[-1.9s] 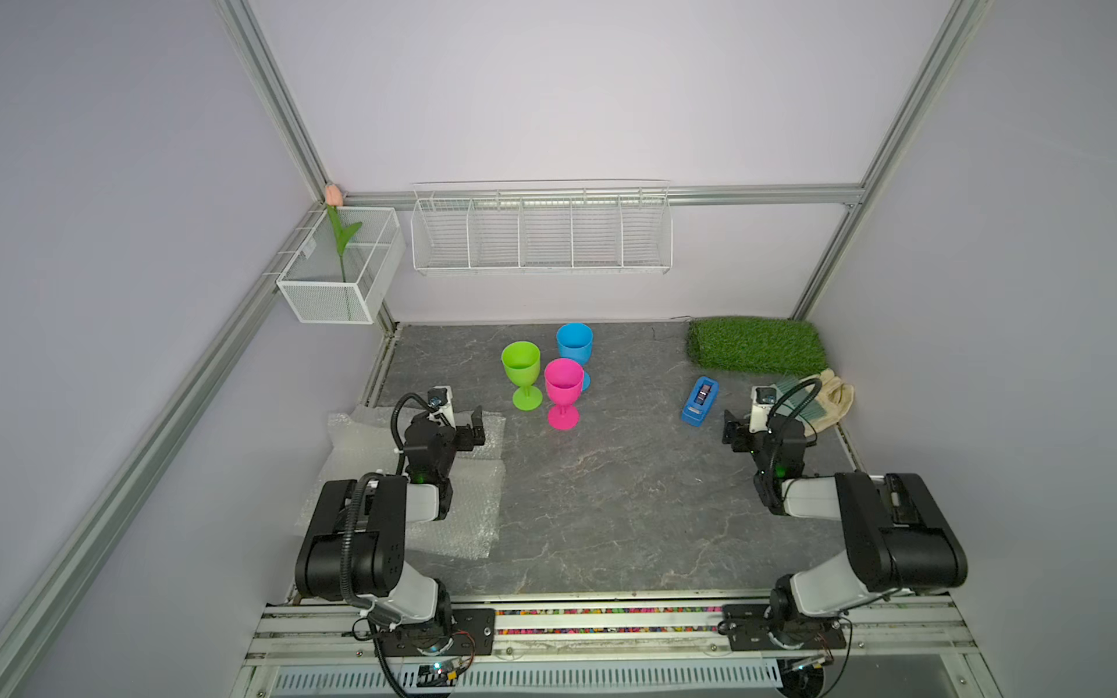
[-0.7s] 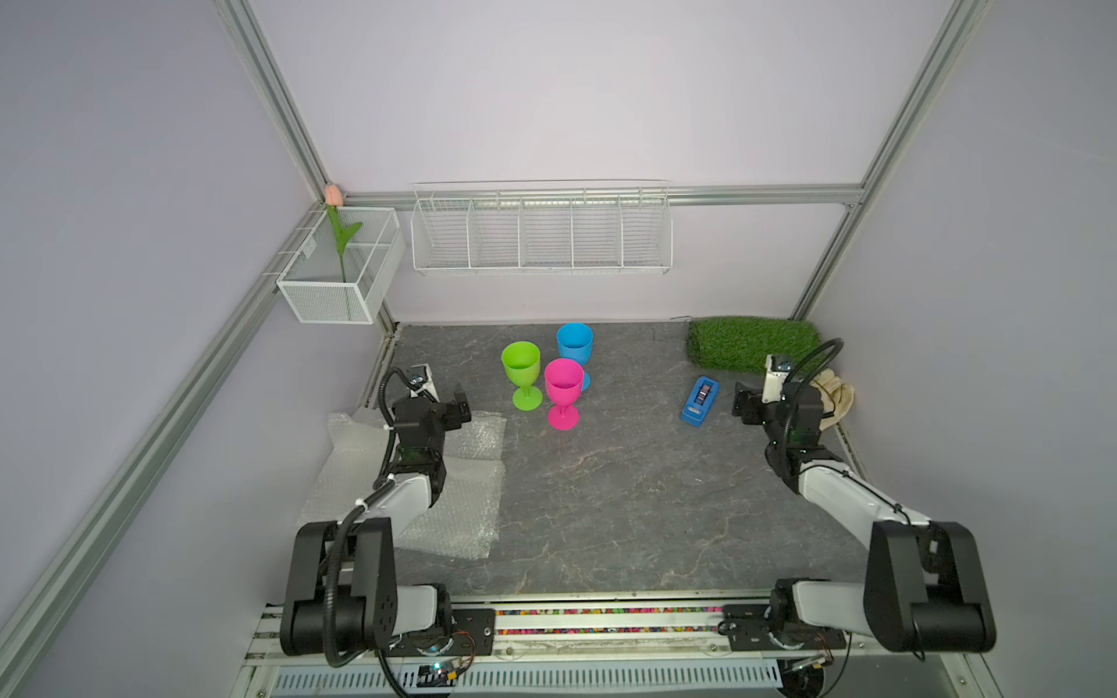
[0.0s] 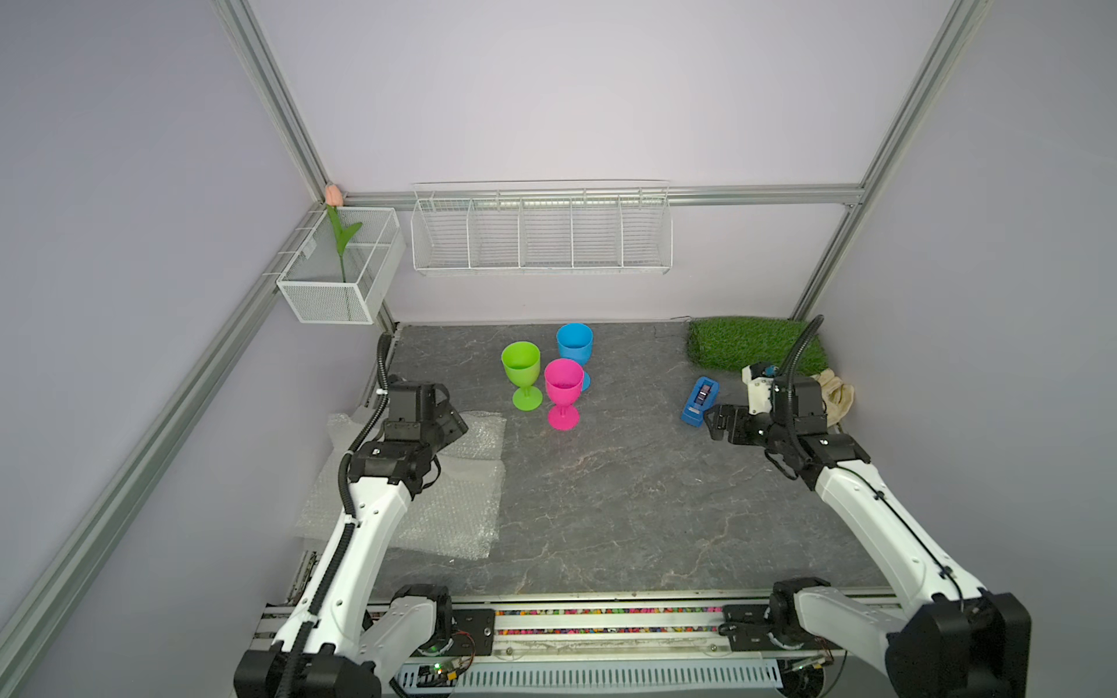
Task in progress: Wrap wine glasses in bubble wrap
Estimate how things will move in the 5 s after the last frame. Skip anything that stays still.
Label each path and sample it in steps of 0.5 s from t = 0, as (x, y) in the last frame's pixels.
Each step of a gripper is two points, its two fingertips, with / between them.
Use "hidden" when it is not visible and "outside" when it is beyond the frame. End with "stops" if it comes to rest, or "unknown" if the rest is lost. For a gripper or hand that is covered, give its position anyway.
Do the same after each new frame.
bubble wrap sheet: (407, 499) (407, 499) (410, 498) (428, 506) (447, 511) (486, 509) (541, 504) (595, 500) (611, 499) (618, 499) (630, 504)
robot's left gripper: (422, 435)/(453, 415) (452, 490)/(477, 465) (467, 456)/(468, 455) (475, 441)/(476, 440) (477, 443)/(478, 442) (482, 440)/(484, 438) (474, 435)/(493, 421) (488, 463)/(507, 452) (510, 479)/(529, 469) (528, 476)/(529, 475) (541, 481)/(542, 480)
robot's right gripper: (704, 414)/(744, 416) (703, 420)/(741, 424) (671, 436)/(703, 430) (573, 490)/(592, 454) (504, 483)/(520, 452) (516, 465)/(517, 464) (584, 467)/(585, 466) (665, 477)/(667, 477) (683, 479)/(687, 480) (683, 478)/(695, 479) (700, 459)/(723, 461)

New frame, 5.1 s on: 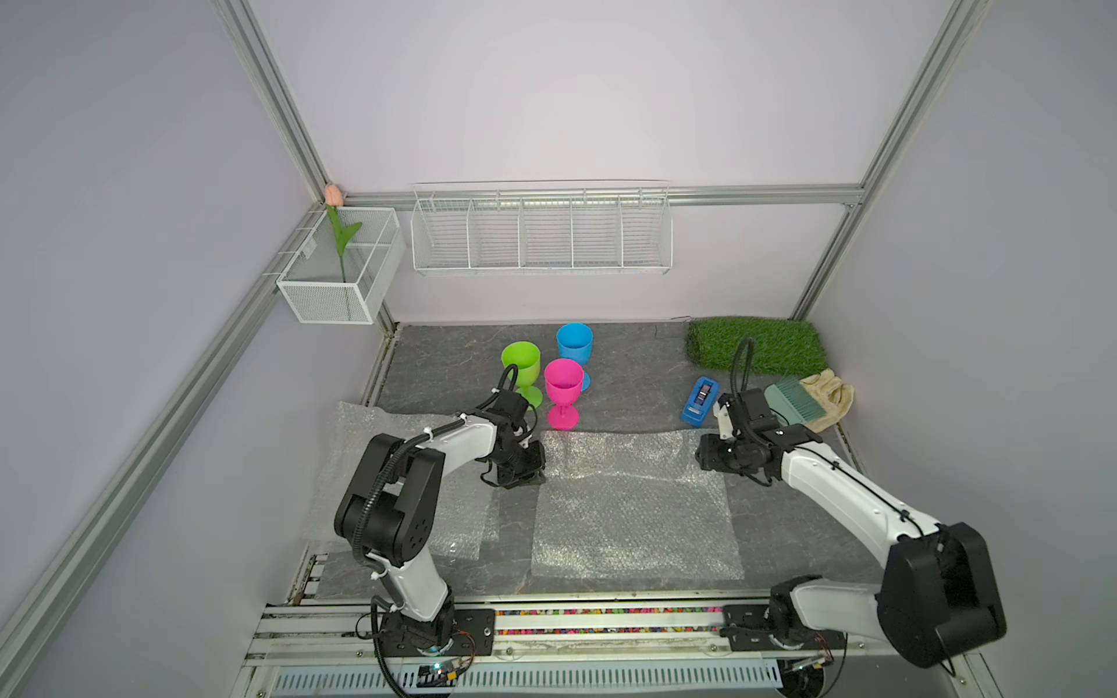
robot's left gripper: (543, 482)/(544, 481) (543, 477)/(544, 477) (527, 476)/(537, 472) (535, 461)/(543, 457) (522, 464)/(531, 459) (526, 476)/(537, 468) (539, 478)/(542, 475) (534, 462)/(535, 461) (522, 468)/(534, 460) stops
robot's right gripper: (697, 456)/(719, 458) (663, 450)/(677, 454) (661, 444)/(675, 448) (644, 435)/(666, 435) (590, 415)/(613, 400) (562, 408)/(585, 390) (556, 405)/(578, 385) (550, 398)/(573, 378) (544, 389)/(566, 370) (545, 389)/(566, 371) (553, 382)/(574, 364)

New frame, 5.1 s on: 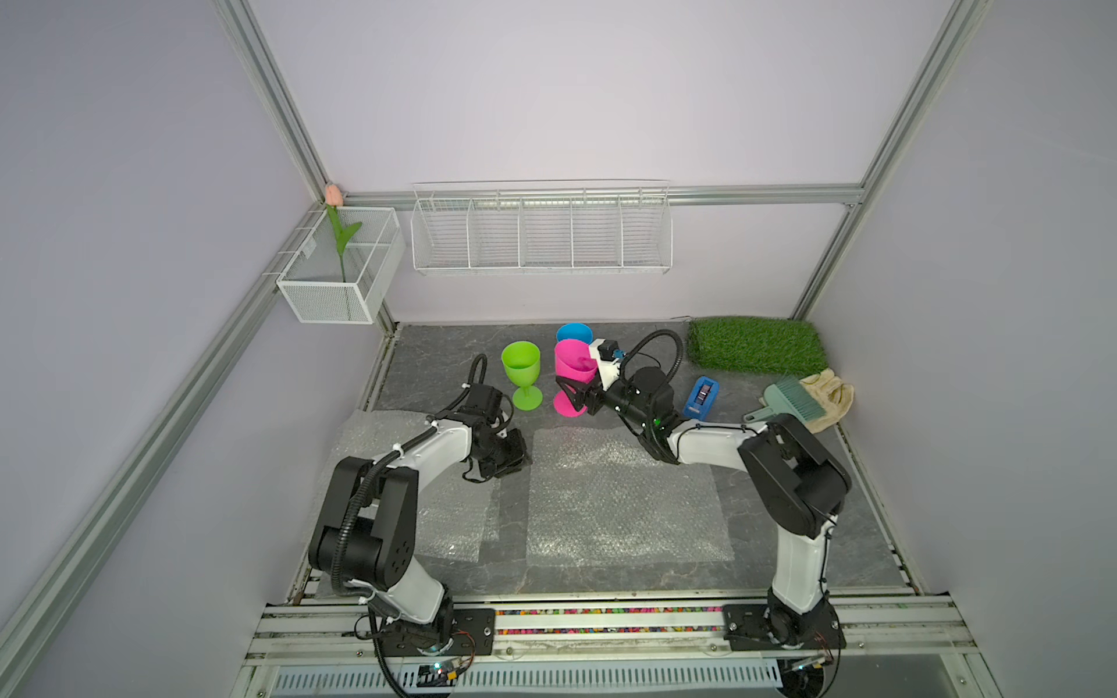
pink wine glass: (574, 375) (583, 420) (576, 453) (565, 484) (561, 500) (566, 503) (572, 502) (573, 499) (581, 496) (593, 498) (602, 504)
robot's left gripper: (521, 468)/(531, 462) (516, 486)/(528, 480) (524, 498)/(538, 491) (530, 498)/(541, 493) (536, 497)/(537, 496) (536, 496)/(536, 496) (535, 496)/(536, 496) (543, 486)/(544, 486) (572, 471)/(573, 471) (606, 472)/(607, 471) (624, 476)/(625, 475)
robot's right gripper: (557, 377)/(578, 359) (568, 403)/(586, 400) (548, 470)/(568, 479) (546, 476)/(566, 489) (546, 490)/(568, 501) (551, 485)/(579, 495) (568, 475)/(599, 484) (592, 488)/(603, 491) (596, 491)/(605, 494) (612, 490)/(621, 493) (626, 467)/(636, 475)

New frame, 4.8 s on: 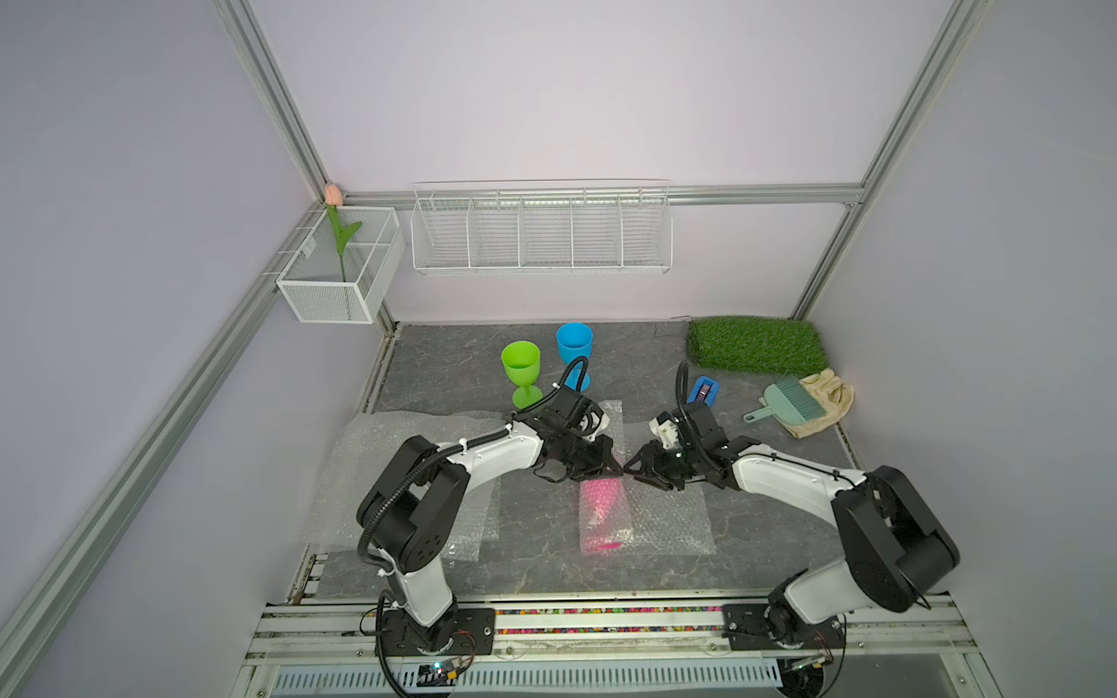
bubble wrap sheet: (642, 489) (643, 491) (637, 494) (632, 497) (634, 498) (635, 499) (632, 498) (616, 483) stops
robot's left gripper: (620, 475)/(621, 474) (626, 477)/(627, 477) (628, 478)/(629, 478) (608, 468)/(629, 464) (593, 464)/(627, 465) (598, 473)/(637, 480) (599, 477)/(629, 480) (576, 478)/(599, 466) (576, 476)/(597, 463) stops
robot's right gripper: (623, 470)/(634, 477) (629, 456)/(638, 466) (624, 458)/(627, 462) (628, 465)/(629, 465) (637, 475)/(638, 475) (638, 476)/(639, 476) (640, 472)/(648, 479) (622, 472)/(631, 476) (608, 510)/(612, 511) (615, 530)/(618, 531) (619, 504)/(631, 508)

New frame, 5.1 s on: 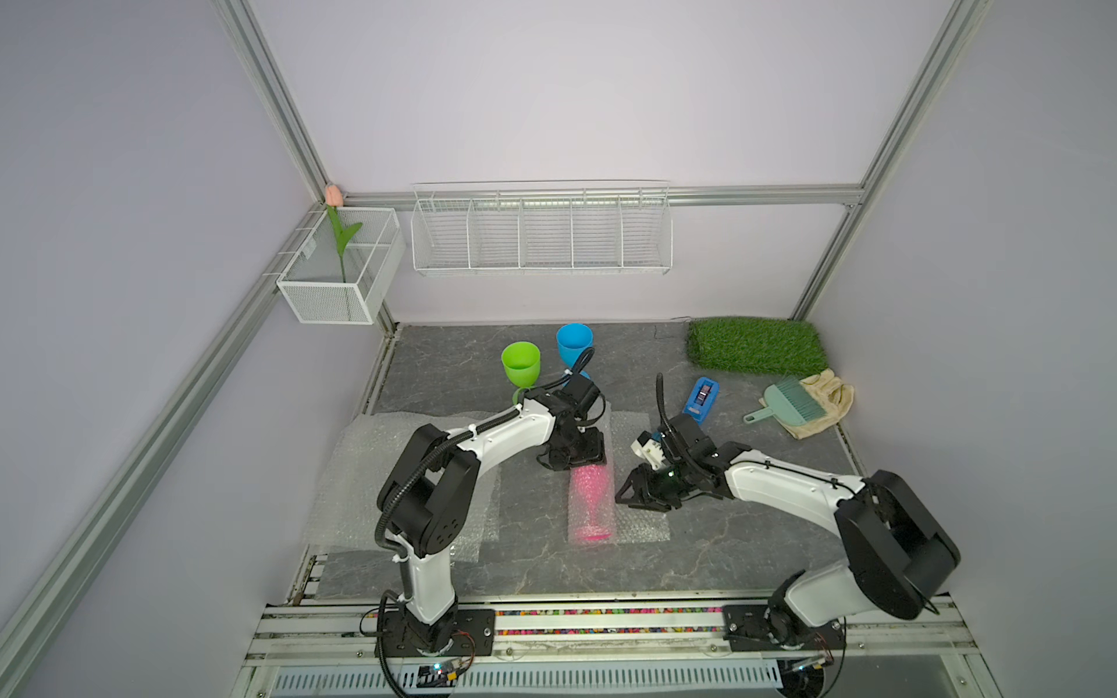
robot's right gripper: (616, 500)/(629, 504) (609, 490)/(613, 492) (623, 489)/(625, 490) (626, 490)/(628, 492) (630, 484)/(640, 489) (623, 456)/(628, 459) (614, 436)/(618, 438) (639, 460)/(655, 468) (612, 493)/(631, 506) (599, 498)/(617, 510) (592, 501)/(610, 504)

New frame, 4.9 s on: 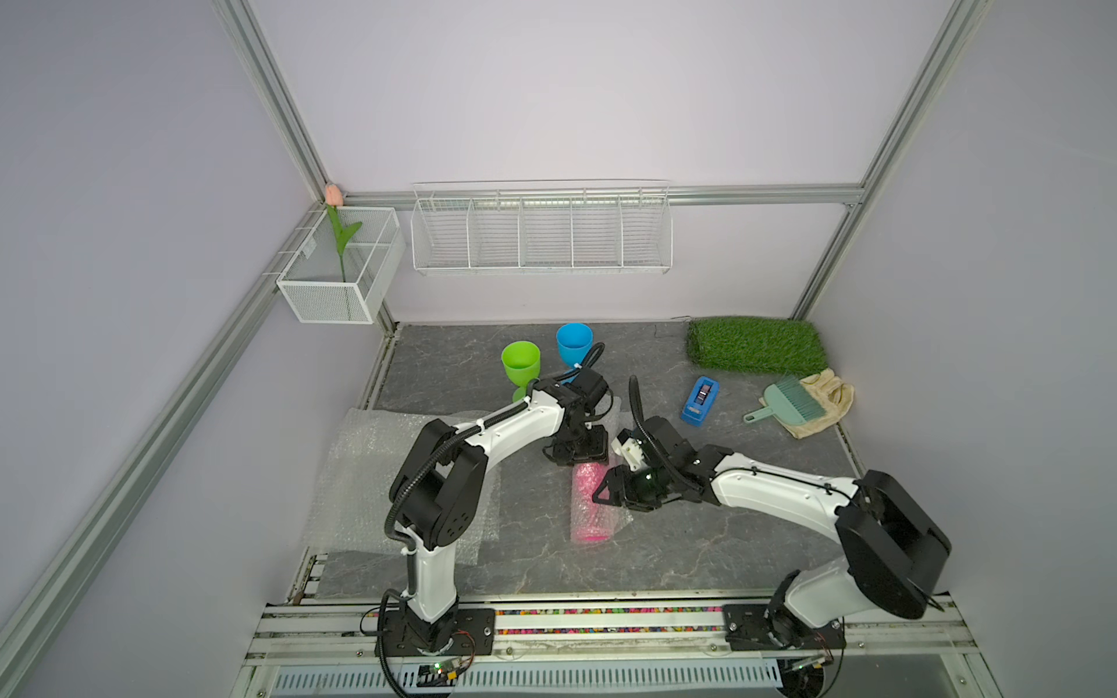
pink wine glass: (592, 494) (592, 494) (593, 499) (605, 500) (617, 500) (622, 504) (620, 507) (626, 512) (633, 512) (630, 503) (624, 490)
bubble wrap sheet: (597, 476) (595, 476) (588, 483) (592, 483) (595, 482) (596, 493) (594, 497) (599, 509) (606, 514) (607, 506) (603, 492)
robot's left gripper: (579, 465)/(606, 463) (578, 466)/(604, 462) (554, 469)/(597, 460) (529, 466)/(572, 456) (513, 494)/(552, 484) (525, 433)/(562, 439) (571, 450)/(592, 477) (579, 483)/(593, 512) (582, 492)/(593, 521) (582, 504)/(585, 513) (574, 488)/(575, 489)
robot's right gripper: (593, 499)/(611, 503) (594, 500)/(604, 501) (609, 503)/(611, 503) (635, 503)/(636, 502) (648, 504)/(648, 502) (648, 498)/(648, 496) (648, 501)/(647, 499) (650, 502)/(650, 501) (654, 499)/(655, 498) (655, 500)/(655, 498) (648, 481)/(648, 479)

